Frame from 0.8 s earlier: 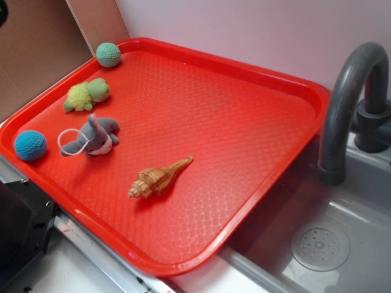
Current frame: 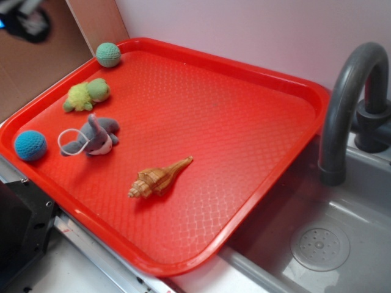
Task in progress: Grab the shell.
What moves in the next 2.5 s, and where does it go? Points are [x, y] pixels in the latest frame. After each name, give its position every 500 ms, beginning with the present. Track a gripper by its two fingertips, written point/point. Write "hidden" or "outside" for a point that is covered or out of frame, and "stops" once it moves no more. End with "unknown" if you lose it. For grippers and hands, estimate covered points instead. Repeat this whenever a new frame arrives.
robot's right gripper: [13, 29]/[45, 39] [105, 86]/[134, 102] [140, 129]/[163, 149] [149, 158]/[171, 183] [156, 182]/[174, 214] [156, 185]/[171, 211]

